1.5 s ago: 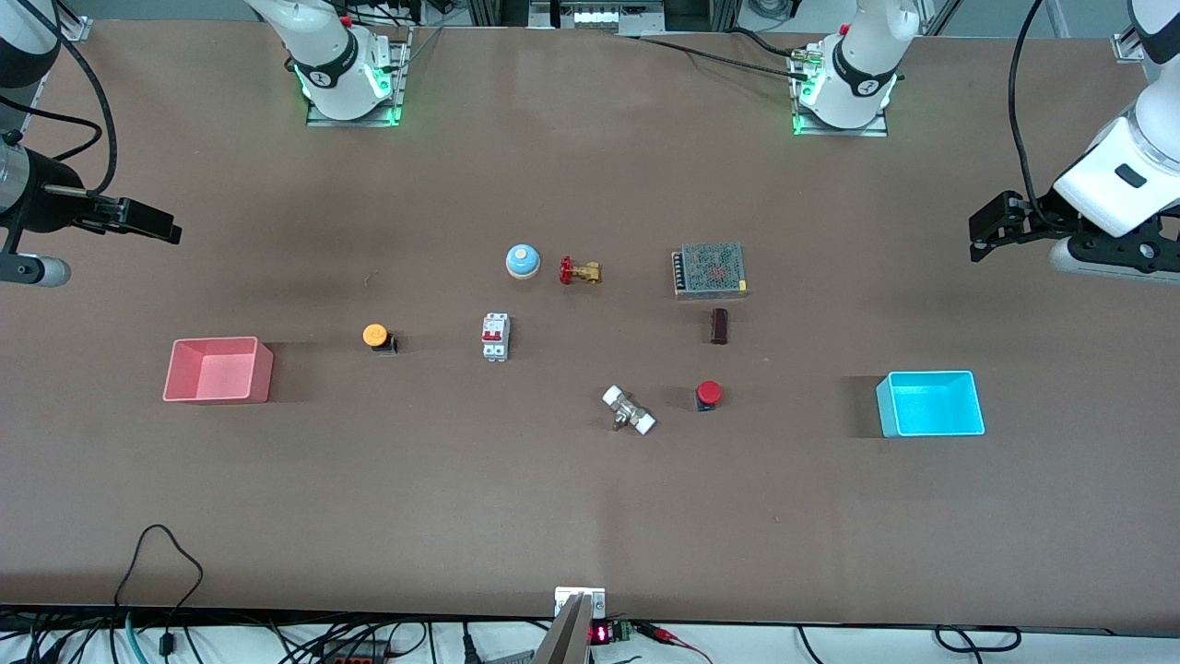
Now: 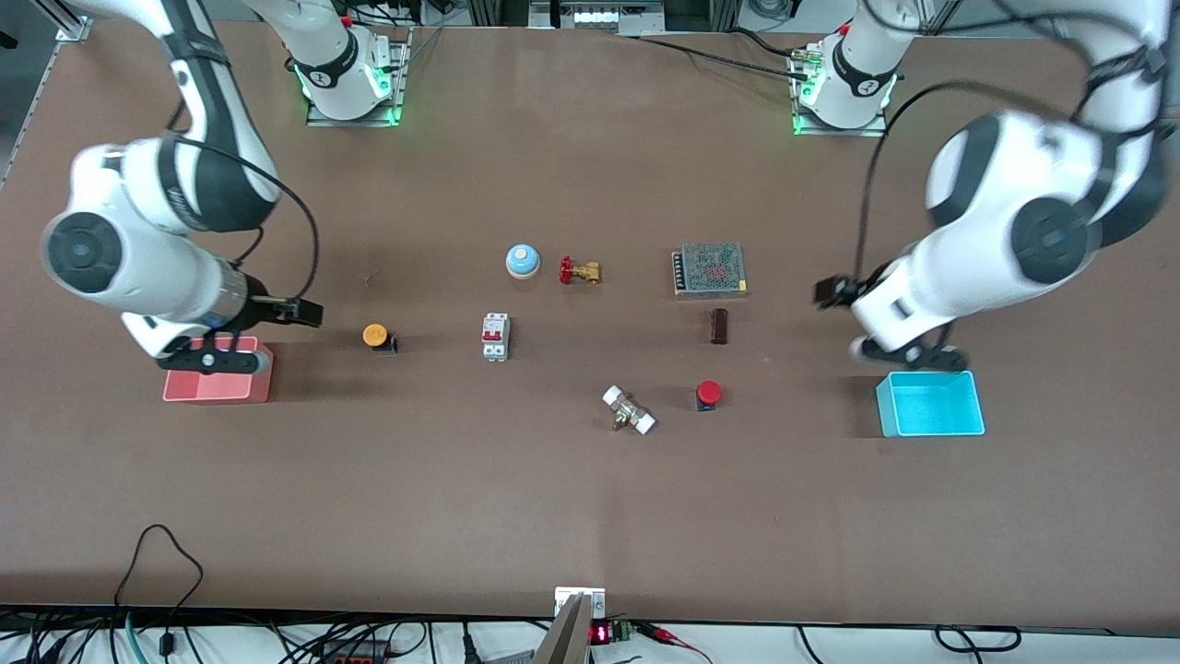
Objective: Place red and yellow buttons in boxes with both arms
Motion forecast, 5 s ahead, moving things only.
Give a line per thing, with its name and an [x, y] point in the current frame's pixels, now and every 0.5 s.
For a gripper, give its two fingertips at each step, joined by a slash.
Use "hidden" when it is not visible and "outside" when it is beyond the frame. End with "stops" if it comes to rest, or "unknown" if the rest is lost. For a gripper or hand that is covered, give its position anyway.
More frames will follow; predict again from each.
yellow button: [378, 338] [378, 338] [378, 338] [378, 338] [378, 338] [378, 338] [378, 338] [369, 343] [265, 347] [177, 352] [206, 362]
red button: [708, 395] [708, 395] [708, 395] hidden hidden hidden hidden hidden hidden [929, 404] [929, 405]
robot's left gripper: [822, 304]/[882, 312] [730, 401]/[784, 396] [681, 415]/[730, 412] [680, 403]/[720, 401] [692, 402]/[711, 401] [805, 399]/[827, 397] [938, 408]/[961, 407] [914, 410]/[935, 411] [908, 406]/[936, 407] [913, 405]/[967, 406] [946, 375]/[1013, 379]
robot's right gripper: [257, 317]/[314, 321] [306, 331]/[358, 333] [335, 342]/[385, 343] [342, 347]/[391, 346] [354, 344]/[402, 341] [358, 340]/[404, 337] [371, 340]/[395, 338] [365, 349]/[387, 347] [251, 350]/[277, 351] [174, 358]/[200, 357] [205, 369]/[229, 367]

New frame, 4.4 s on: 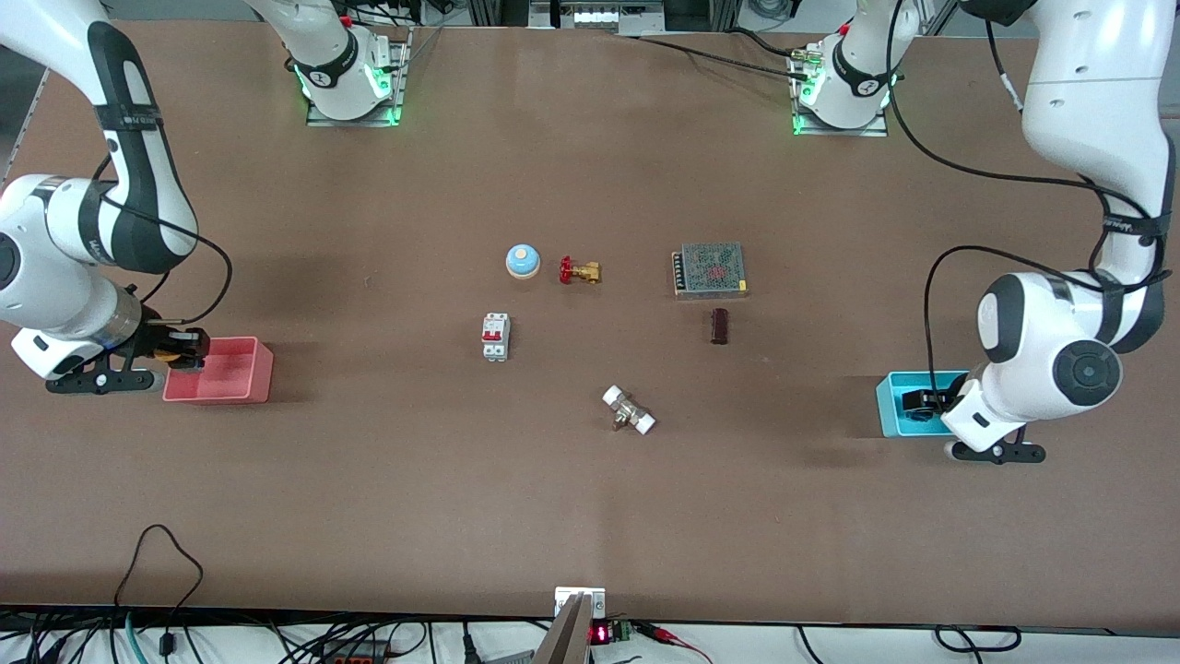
yellow button: [173, 350] [202, 361] [214, 369] stops
robot's left gripper: [910, 407]/[963, 407] [941, 376]/[1006, 380] [1020, 337]/[1103, 340] [1007, 283]/[1084, 283] [1004, 222]/[1080, 222] [1004, 229]/[1080, 230] [1001, 229]/[1076, 231] [983, 227]/[1059, 231] stops
robot's right gripper: [173, 356]/[199, 355] [202, 369]/[227, 366] [211, 374]/[234, 371] [211, 374]/[237, 370] [193, 377]/[244, 371] [159, 356]/[216, 350] [156, 304]/[222, 297] [134, 263]/[206, 257] [130, 250]/[203, 246] stops

